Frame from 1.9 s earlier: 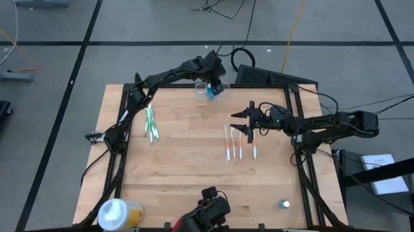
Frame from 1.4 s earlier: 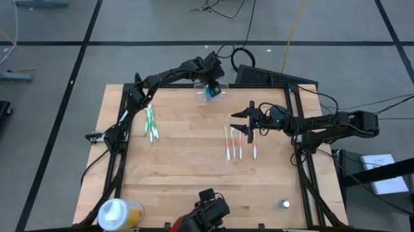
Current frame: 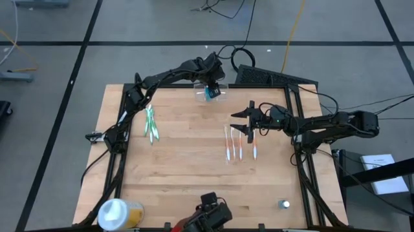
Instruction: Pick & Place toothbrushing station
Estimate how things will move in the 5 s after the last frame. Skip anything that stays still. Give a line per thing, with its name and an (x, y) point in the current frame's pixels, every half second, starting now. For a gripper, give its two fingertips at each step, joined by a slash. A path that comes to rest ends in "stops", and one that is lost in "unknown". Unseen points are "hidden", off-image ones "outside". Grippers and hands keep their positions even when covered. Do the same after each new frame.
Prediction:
robot's left gripper: (215, 81)/(217, 86) (214, 84)/(216, 89) (212, 86)/(213, 92) (224, 88)/(224, 93) (234, 101)/(233, 108) (214, 115)/(212, 123) (176, 106)/(178, 113) (168, 106)/(170, 112) stops
robot's right gripper: (230, 124)/(231, 116) (230, 124)/(231, 116) (232, 124)/(232, 115) (248, 148)/(246, 139) (277, 194)/(271, 185) (289, 204)/(281, 194) (288, 200)/(281, 190) (290, 199)/(295, 194) (286, 202)/(291, 197) (284, 208)/(290, 203) (285, 205)/(290, 200)

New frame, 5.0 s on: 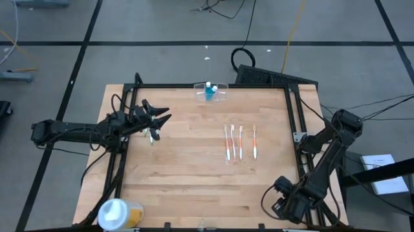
small blue mouthwash bottle: hidden hidden hidden (279, 203) (252, 173) (222, 122) (213, 94) (213, 90) (213, 91) stops
robot's right gripper: (285, 205)/(290, 200) (284, 205)/(289, 200) (284, 207)/(289, 202) (285, 206)/(288, 203) (258, 179)/(259, 175) (225, 127)/(226, 123) (219, 93)/(219, 89) (217, 90)/(217, 86) (220, 92)/(220, 89) (221, 94)/(220, 91) (219, 96)/(218, 92)

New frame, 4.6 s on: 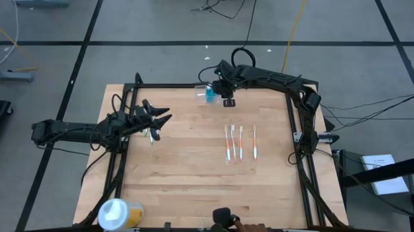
robot's right gripper: (221, 95)/(220, 91) (219, 97)/(219, 93) (218, 98)/(217, 92) (217, 97)/(217, 89) (226, 113)/(226, 105) (252, 129)/(256, 125) (251, 133)/(255, 130) (254, 135)/(258, 132) (256, 133)/(256, 133) (248, 126)/(248, 126) (238, 117)/(238, 116)

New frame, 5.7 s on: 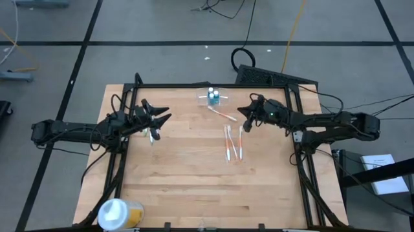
orange and white toothbrush: (223, 114) (222, 114) (222, 114) (220, 114) (217, 113) (214, 113) stops
orange and white toothbrush: (233, 143) (233, 143) (233, 143) (233, 145) (234, 149) (235, 154) stops
orange and white toothbrush: (227, 143) (227, 143) (227, 143) (227, 145) (228, 149) (228, 152) stops
robot's left gripper: (170, 108)/(172, 114) (172, 108)/(175, 114) (176, 111)/(178, 117) (176, 111)/(178, 116) (176, 110)/(178, 116) (183, 114)/(185, 120) (207, 113)/(209, 120) (211, 108)/(212, 116) (211, 107)/(213, 114) (212, 108)/(212, 114) (219, 109)/(220, 115)
robot's right gripper: (237, 109)/(237, 109) (230, 118)/(233, 113) (232, 122)/(233, 120) (230, 127)/(230, 127) (220, 127)/(220, 126) (213, 114)/(213, 114) stops

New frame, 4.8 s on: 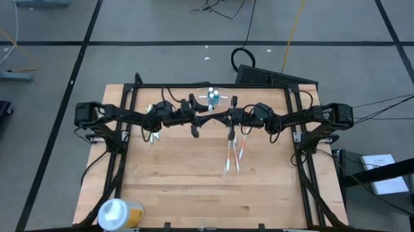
orange and white toothbrush: (213, 115) (213, 115) (213, 115) (212, 115) (206, 101) (200, 87) (197, 84) (197, 87) (197, 88) hidden hidden
robot's left gripper: (215, 109)/(215, 115) (218, 107)/(219, 114) (216, 109)/(217, 116) (216, 111)/(216, 114) (207, 96)/(208, 97) (201, 76)/(201, 76) (200, 80)/(200, 80) (200, 83)/(200, 84) (196, 80)/(200, 83) (196, 76)/(201, 83) (199, 81)/(204, 88)
robot's right gripper: (212, 116)/(212, 116) (212, 116)/(212, 116) (212, 116)/(212, 116) (212, 116)/(212, 116) (212, 116)/(213, 112) (213, 114)/(214, 108) (213, 114)/(214, 108) (213, 114)/(214, 108) (213, 116)/(214, 110) (234, 126)/(238, 122) (246, 132)/(250, 130)

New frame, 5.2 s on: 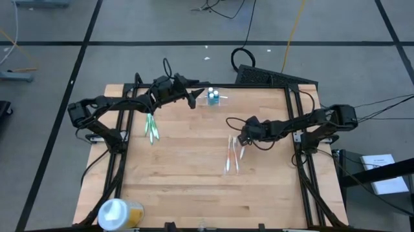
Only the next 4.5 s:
orange and white toothbrush: (245, 143) (240, 135) (236, 127) (232, 120) (231, 119) (231, 119) (230, 118) (223, 108) (207, 87) (199, 82)
robot's left gripper: (200, 81)/(205, 89) (198, 80)/(204, 87) (199, 81)/(204, 88) (211, 97)/(213, 107) (224, 109)/(226, 119) (231, 108)/(232, 118) (232, 114)/(232, 115) (225, 103)/(225, 104) (207, 80)/(207, 80) (199, 74)/(199, 74)
robot's right gripper: (245, 133)/(251, 130) (244, 132)/(249, 129) (239, 128)/(240, 128) (223, 112)/(223, 111) (225, 111)/(225, 110) (224, 111)/(225, 110) (224, 113)/(224, 111) (224, 112)/(225, 108) (230, 112)/(232, 107) (231, 111)/(233, 105)

